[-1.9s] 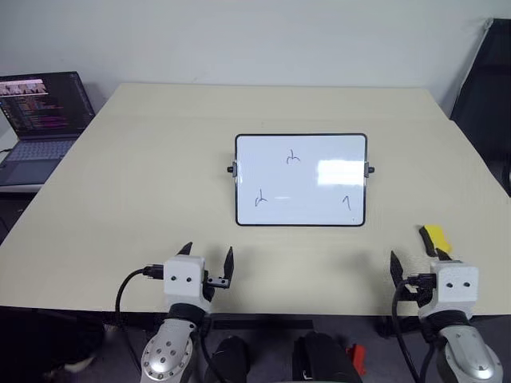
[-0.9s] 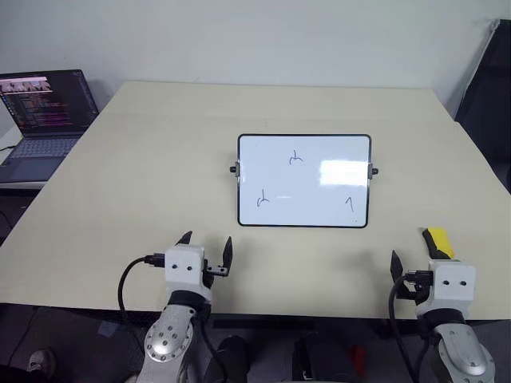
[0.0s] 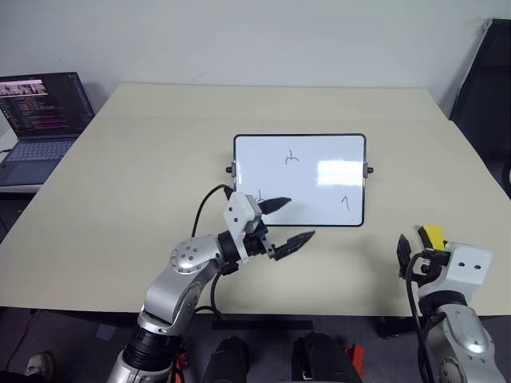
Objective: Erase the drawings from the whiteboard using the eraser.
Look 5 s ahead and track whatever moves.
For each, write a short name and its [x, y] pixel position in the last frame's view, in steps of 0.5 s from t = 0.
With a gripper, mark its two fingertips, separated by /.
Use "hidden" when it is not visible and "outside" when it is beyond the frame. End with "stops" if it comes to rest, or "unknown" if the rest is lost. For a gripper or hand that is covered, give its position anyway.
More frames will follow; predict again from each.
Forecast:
yellow and black eraser: [433, 241] [433, 241] [433, 241] [433, 241] [435, 240] [439, 238] [405, 217] [361, 199] [350, 204] [357, 216] [356, 196]
left gripper: [291, 199]/[315, 231] [309, 227]/[320, 268] [312, 229]/[324, 270] [315, 230]/[325, 271] [312, 229]/[324, 269] [311, 228]/[323, 268] [298, 210]/[313, 246] [289, 197]/[304, 229] [287, 193]/[303, 225] [283, 188]/[300, 218] [264, 172]/[285, 201]
right gripper: [402, 234]/[445, 241] [403, 227]/[444, 233] [413, 226]/[450, 232] [418, 231]/[445, 234] [420, 232]/[444, 234] [423, 228]/[446, 231] [392, 210]/[414, 210] [346, 192]/[368, 190] [336, 199]/[356, 195] [343, 211]/[364, 207] [340, 190]/[361, 186]

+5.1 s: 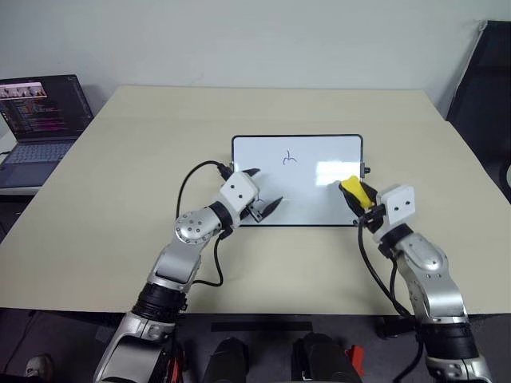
yellow and black eraser: [355, 192] [299, 160] [296, 154] [308, 152] [294, 173] [301, 148] [298, 160] [295, 173] [288, 172] [264, 185] [261, 194]
left gripper: [260, 169]/[283, 197] [244, 164]/[269, 188] [243, 164]/[267, 189] [244, 163]/[268, 188] [244, 164]/[268, 188] [242, 162]/[267, 188] [241, 165]/[267, 190] [240, 168]/[266, 192] [228, 200]/[256, 220] [223, 215]/[252, 232] [223, 212]/[252, 230]
right gripper: [339, 186]/[361, 182] [284, 156]/[304, 150] [283, 153]/[301, 146] [297, 152]/[315, 144] [283, 175]/[299, 165] [291, 149]/[307, 140] [287, 162]/[302, 152] [283, 175]/[298, 164] [275, 172]/[291, 160] [253, 188]/[266, 175] [252, 198]/[263, 184]

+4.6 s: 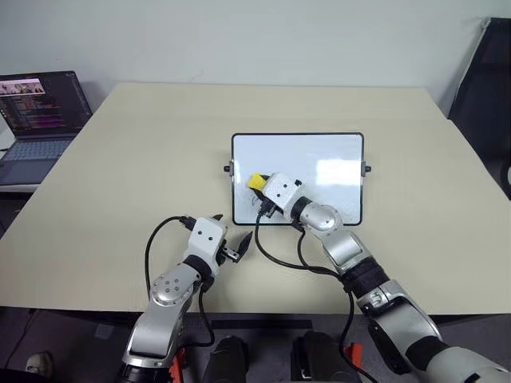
yellow and black eraser: [261, 185] [261, 196] [261, 207] [263, 208] [275, 189] [281, 201] [290, 209] [332, 201] [399, 208] [429, 233] [426, 241]
black-framed whiteboard: [297, 179] [297, 179] [297, 179] [299, 179] [307, 179] [308, 180] [310, 180] [313, 179] [311, 179] stops
left gripper: [223, 215]/[252, 231] [222, 211]/[251, 229] [222, 208]/[250, 227] [222, 206]/[250, 225] [222, 204]/[251, 224] [223, 204]/[251, 224] [225, 202]/[253, 223] [249, 197]/[275, 221] [288, 199]/[306, 230] [301, 211]/[311, 245] [300, 220]/[309, 256]
right gripper: [251, 188]/[263, 175] [252, 200]/[263, 186] [254, 213]/[263, 197] [256, 214]/[264, 198] [266, 192]/[275, 179] [272, 204]/[280, 190] [280, 213]/[288, 199] [319, 202]/[335, 192] [382, 204]/[405, 198] [412, 227]/[434, 221] [410, 234]/[431, 230]

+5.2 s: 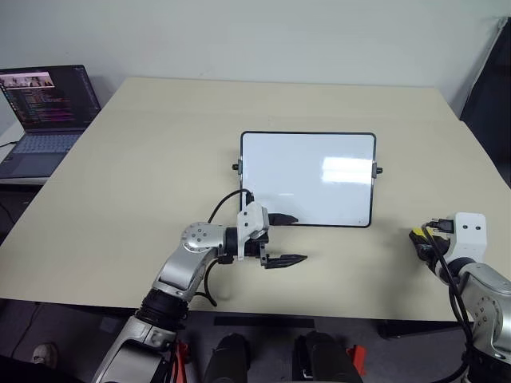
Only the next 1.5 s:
left gripper: [299, 220]/[307, 257] [297, 222]/[306, 257] [258, 211]/[281, 234] [209, 231]/[243, 239]
right gripper: [410, 234]/[431, 230] [406, 234]/[440, 235] [417, 223]/[461, 227] [405, 249]/[450, 251]

